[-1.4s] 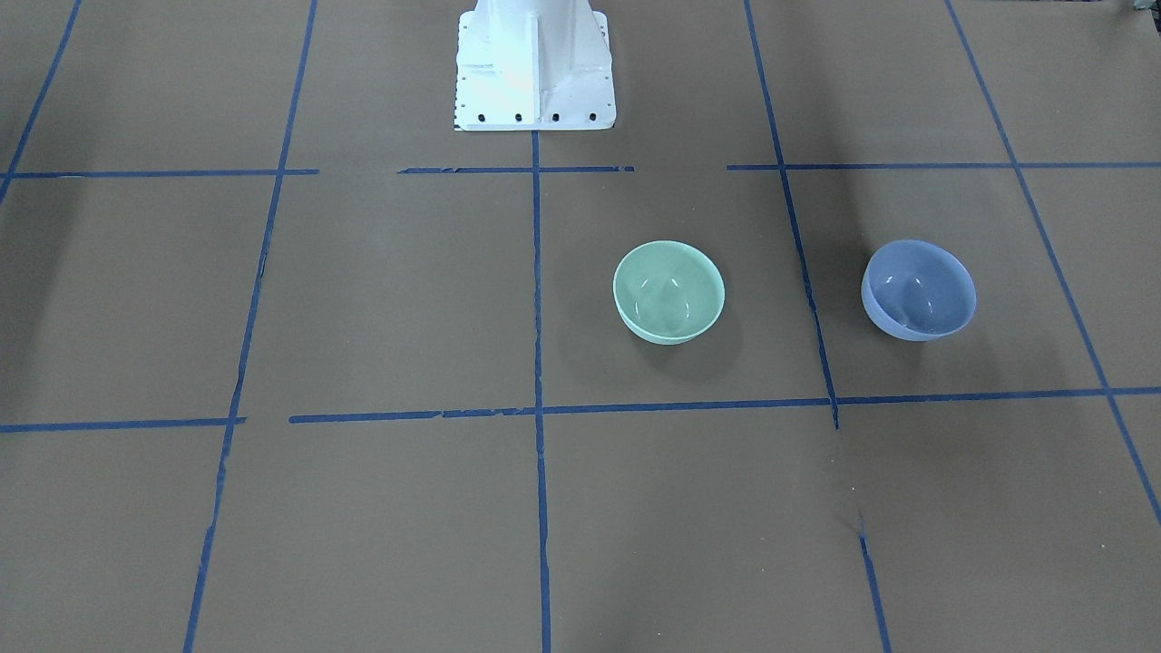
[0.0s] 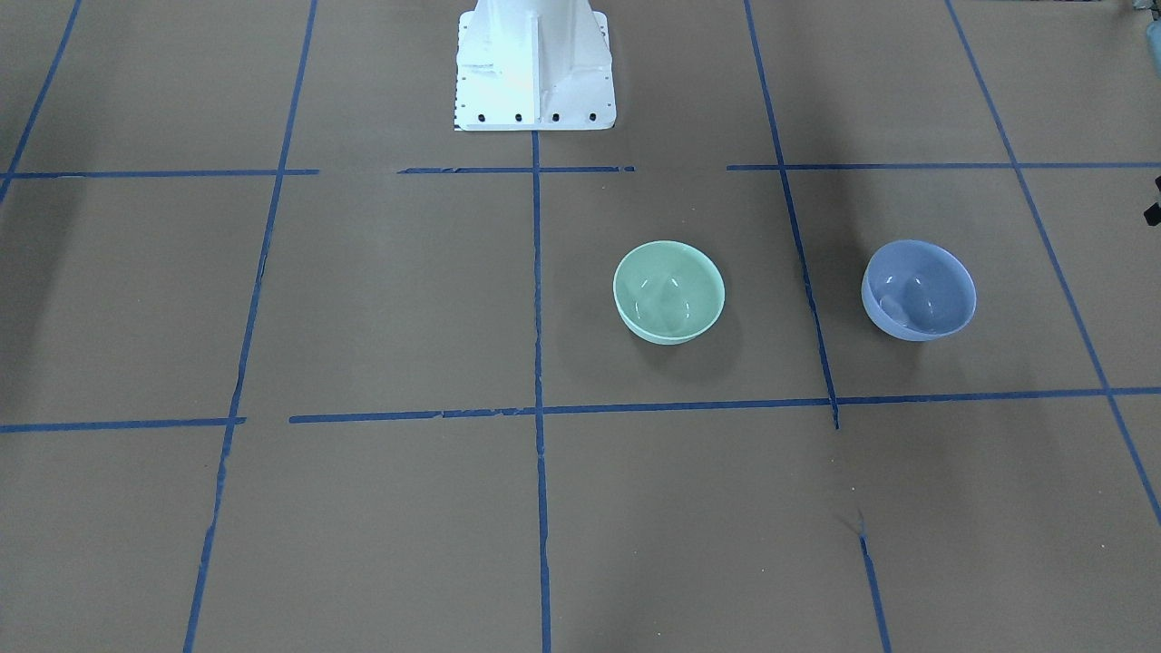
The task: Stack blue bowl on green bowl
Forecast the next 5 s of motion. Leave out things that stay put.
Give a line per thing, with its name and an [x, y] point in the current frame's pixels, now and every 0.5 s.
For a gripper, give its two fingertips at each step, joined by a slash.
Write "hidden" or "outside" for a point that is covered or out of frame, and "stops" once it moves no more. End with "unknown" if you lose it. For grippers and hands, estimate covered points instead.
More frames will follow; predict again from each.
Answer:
blue bowl: [918, 290] [918, 290] [917, 290] [908, 284] [898, 279] [854, 274] [757, 271] [678, 271] [671, 280] stops
robot's left gripper: outside/[1150, 221] [1090, 267]/[1031, 266] [1004, 290]/[954, 293] [966, 299]/[957, 299] [957, 293]/[955, 293] [908, 271]/[905, 271] [777, 258]/[774, 259] [722, 260]/[720, 261] [714, 263]/[711, 264] [729, 260]/[705, 269] [814, 242]/[759, 257]

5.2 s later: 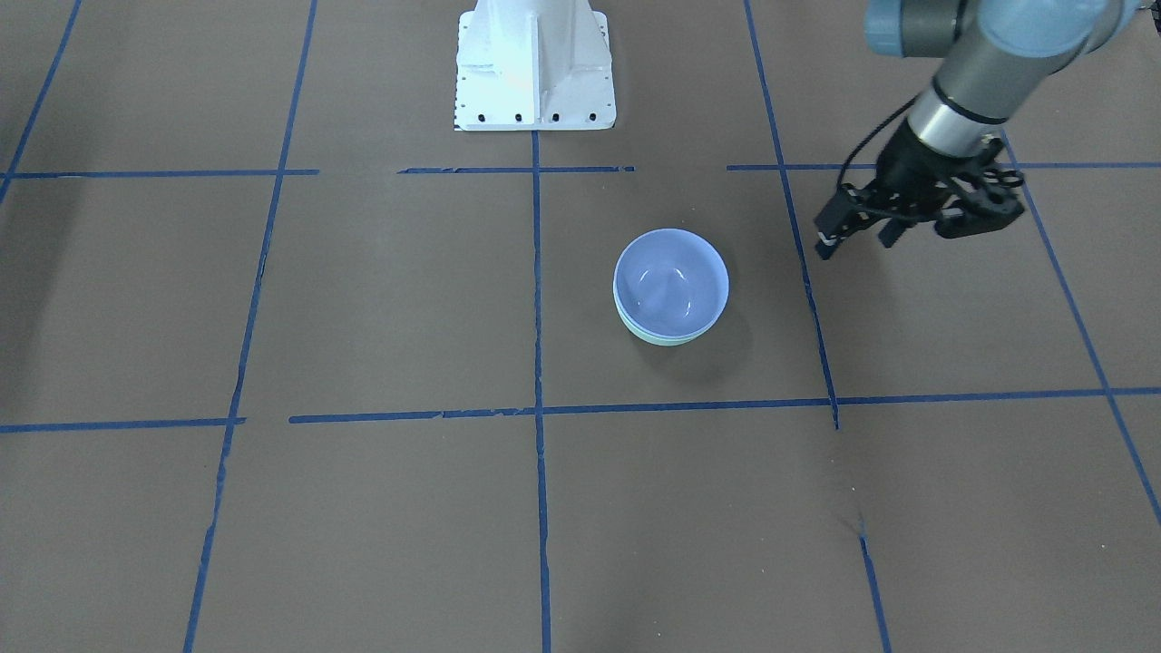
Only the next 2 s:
robot's left gripper: [877, 244]/[819, 255] [1125, 230]/[1051, 225] outside outside outside

